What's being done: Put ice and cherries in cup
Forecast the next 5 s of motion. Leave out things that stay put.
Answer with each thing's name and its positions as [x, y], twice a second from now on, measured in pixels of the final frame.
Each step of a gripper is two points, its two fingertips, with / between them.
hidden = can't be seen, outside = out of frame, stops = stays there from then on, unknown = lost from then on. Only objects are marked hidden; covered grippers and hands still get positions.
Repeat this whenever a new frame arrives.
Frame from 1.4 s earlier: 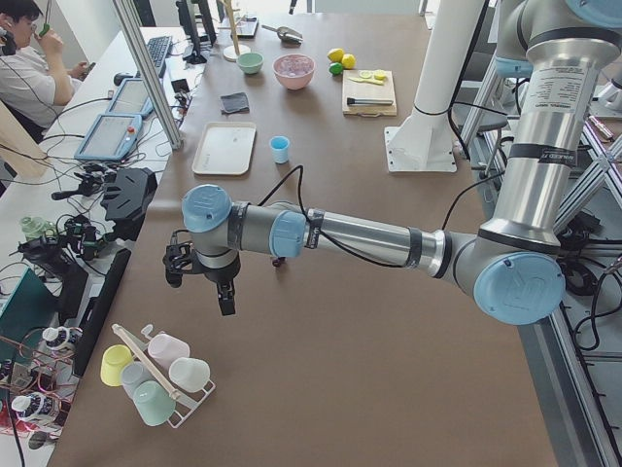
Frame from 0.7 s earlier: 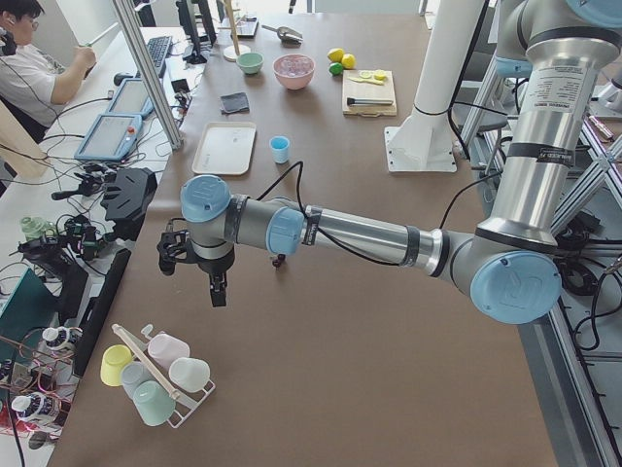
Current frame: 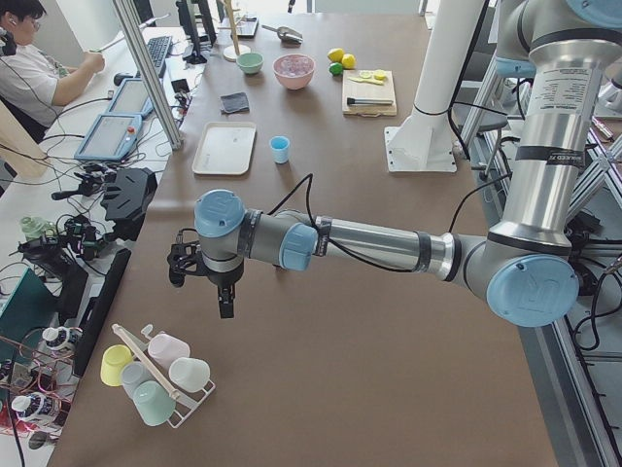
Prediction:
clear ice cube: [300, 71] [300, 71] [300, 71] [300, 71] [300, 71] [300, 71] [300, 71] [298, 69] [295, 67] [283, 59] [271, 51]
robot's left gripper: [229, 312]/[228, 278] [233, 312]/[233, 277] [230, 308]/[230, 273] [227, 302]/[228, 267] [225, 299]/[226, 264] [224, 298]/[226, 263] [224, 298]/[225, 263] [224, 298]/[225, 264] [225, 301]/[226, 266] [225, 300]/[226, 265] [221, 292]/[224, 258]
robot's right gripper: [285, 6]/outside [284, 6]/[284, 0] [275, 16]/[274, 11] [283, 40]/[280, 35] [294, 60]/[289, 54] [298, 70]/[293, 64] [300, 74]/[295, 68] [297, 74]/[294, 70] [291, 65]/[288, 62] [283, 55]/[281, 51] [269, 44]/[266, 40]

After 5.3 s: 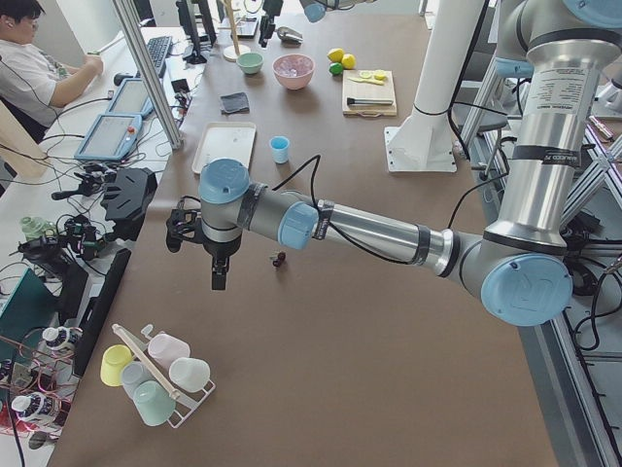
clear ice cube: [263, 46] [265, 70] [267, 94] [270, 116] [273, 125] [276, 133] hidden hidden hidden hidden hidden
robot's right gripper: [259, 42]/[256, 39] [253, 63]/[250, 59] [262, 93]/[259, 88] [265, 114]/[262, 109] [269, 125]/[266, 119] [272, 132]/[269, 126] [273, 137]/[270, 131] [274, 138]/[268, 129] [269, 124]/[262, 114] [266, 77]/[260, 70] [274, 55]/[267, 45]

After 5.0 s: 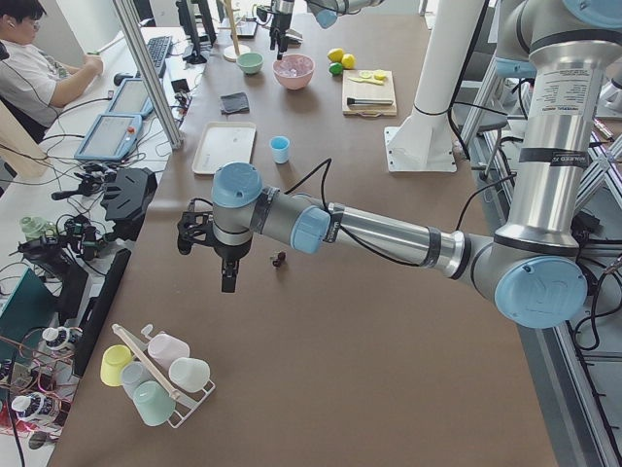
clear ice cube: [294, 72] [294, 72] [294, 72] [294, 72] [294, 72] [294, 71] [294, 70] [292, 65] [287, 54] [281, 60] [275, 74]
robot's left gripper: [229, 287]/[232, 254] [231, 287]/[235, 253] [230, 285]/[235, 251] [231, 284]/[236, 250] [231, 284]/[236, 250] [231, 282]/[236, 249] [231, 282]/[236, 248] [230, 281]/[236, 247] [230, 279]/[235, 245] [230, 277]/[236, 244] [231, 269]/[237, 236]
robot's right gripper: [275, 55]/[268, 45] [285, 57]/[277, 46] [293, 62]/[285, 53] [296, 67]/[288, 59] [294, 72]/[287, 64] [293, 72]/[286, 65] [290, 69]/[287, 66] [287, 64]/[285, 61] [283, 52]/[281, 49] [271, 46]/[269, 44] [265, 64]/[264, 62]

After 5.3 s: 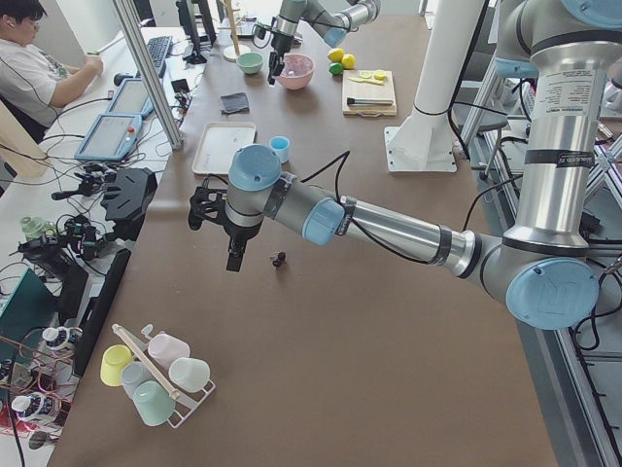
clear ice cube: [271, 83] [274, 109] [277, 135] [278, 139] hidden hidden hidden hidden hidden hidden hidden
robot's left gripper: [233, 265]/[239, 232] [233, 265]/[240, 232] [234, 267]/[240, 234] [236, 269]/[242, 236] [226, 250]/[235, 218] [221, 226]/[233, 198] [232, 228]/[245, 203] [244, 249]/[254, 224] [258, 268]/[266, 249] [263, 269]/[272, 254] [271, 270]/[280, 256]
robot's right gripper: [267, 80]/[266, 77] [268, 108]/[267, 105] [273, 131]/[272, 128] [274, 136]/[272, 132] [267, 118]/[262, 110] [255, 74]/[249, 68] [252, 31]/[247, 28] [265, 16]/[257, 12] [272, 12]/[265, 7] stops

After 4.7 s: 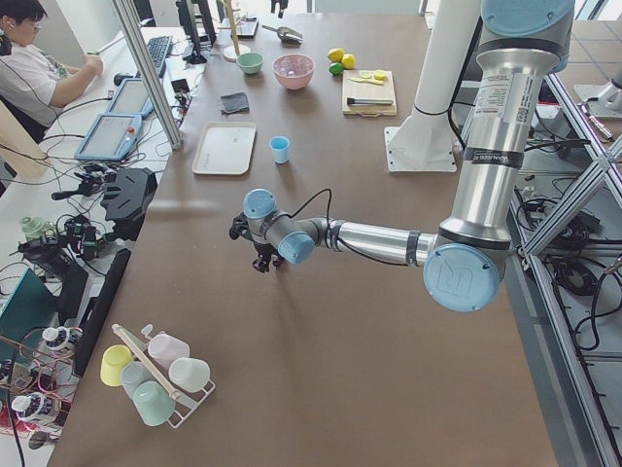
dark cherries: [279, 259] [279, 259] [279, 259] [277, 261] [276, 263] [275, 258] [272, 245] [260, 209] [248, 173] [245, 149] [254, 145]
robot's left gripper: [267, 269]/[276, 255] [272, 271]/[281, 257] [273, 273]/[282, 259] [274, 271]/[282, 259] [275, 270]/[282, 259] [278, 266]/[283, 259] [276, 253]/[279, 249] [261, 228]/[264, 223] [244, 180]/[247, 176] [252, 140]/[255, 136] [264, 130]/[267, 127]

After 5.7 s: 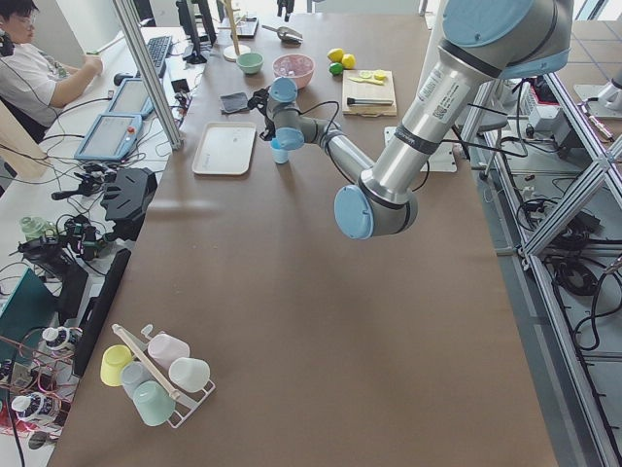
dark cherries: [267, 138] [273, 142] [277, 145] hidden hidden hidden hidden [280, 147] stops
robot's left gripper: [270, 138]/[272, 135] [274, 141]/[277, 138] [277, 146]/[283, 140] [261, 152]/[276, 136] [224, 172]/[237, 152] [205, 213]/[213, 188] [201, 257]/[205, 229] [199, 274]/[200, 244] [208, 288]/[204, 258] [225, 305]/[221, 274] [227, 295]/[224, 263]
robot's right gripper: [282, 16]/[275, 11] [282, 16]/[276, 11] [282, 16]/[275, 11] [283, 16]/[276, 11] [284, 14]/[277, 6] [280, 5]/outside [278, 3]/outside stops

